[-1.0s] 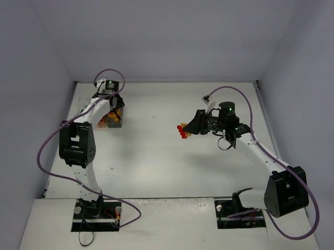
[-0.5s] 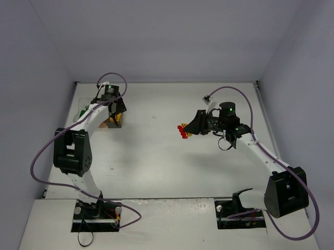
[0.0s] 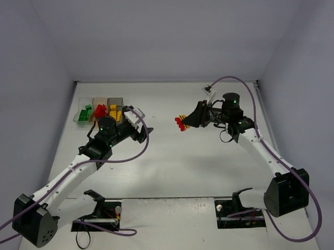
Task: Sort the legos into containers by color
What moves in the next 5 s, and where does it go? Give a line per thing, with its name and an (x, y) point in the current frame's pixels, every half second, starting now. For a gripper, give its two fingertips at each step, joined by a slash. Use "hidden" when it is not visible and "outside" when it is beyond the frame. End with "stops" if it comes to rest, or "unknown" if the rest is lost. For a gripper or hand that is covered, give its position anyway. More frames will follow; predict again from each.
red lego piece: (180, 124) (178, 123) (176, 126) (174, 125) (158, 127) (114, 99) (102, 110) (102, 111) hidden (99, 106) (99, 106)
yellow lego with black stripes: (184, 122) (183, 121) (181, 123) (181, 121) (186, 117) (189, 117) (191, 119) (191, 120) (191, 120) (189, 123) (186, 126)
robot's left gripper: (144, 117)/(153, 127) (168, 118)/(175, 134) (175, 116)/(182, 131) (176, 118)/(182, 128) (164, 128)/(169, 137) (110, 99)/(120, 100) (95, 106)/(104, 104) (95, 108)/(106, 105) (103, 105)/(115, 104) (152, 105)/(162, 113) (172, 113)/(176, 120)
robot's right gripper: (182, 122)/(184, 121) (180, 121)/(182, 120) (177, 123)/(179, 122) (177, 121)/(179, 120) (184, 116)/(186, 115) (186, 117)/(189, 116) (188, 119)/(191, 118) (189, 120)/(191, 119) (189, 120)/(191, 119) (187, 124)/(189, 122) (185, 127)/(186, 124)

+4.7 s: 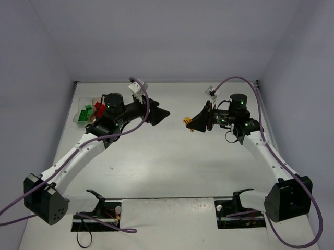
yellow lego with black stripes: (188, 124) (184, 128) (181, 130) (181, 129) (181, 128) (181, 128) (159, 117) (135, 106) hidden hidden hidden
robot's left gripper: (161, 104)/(169, 111) (175, 118)/(177, 125) (178, 120)/(179, 127) (179, 125)/(179, 130) (179, 125)/(180, 129) (179, 125)/(180, 129) (178, 124)/(179, 127) (131, 104)/(134, 105) (110, 98)/(114, 98) (113, 100)/(117, 99) (111, 103)/(123, 102)
robot's right gripper: (187, 125)/(188, 123) (183, 130)/(184, 126) (179, 134)/(179, 129) (179, 132)/(179, 128) (179, 132)/(179, 128) (178, 132)/(179, 128) (178, 138)/(180, 124) (180, 136)/(187, 123) (181, 137)/(189, 124) stops

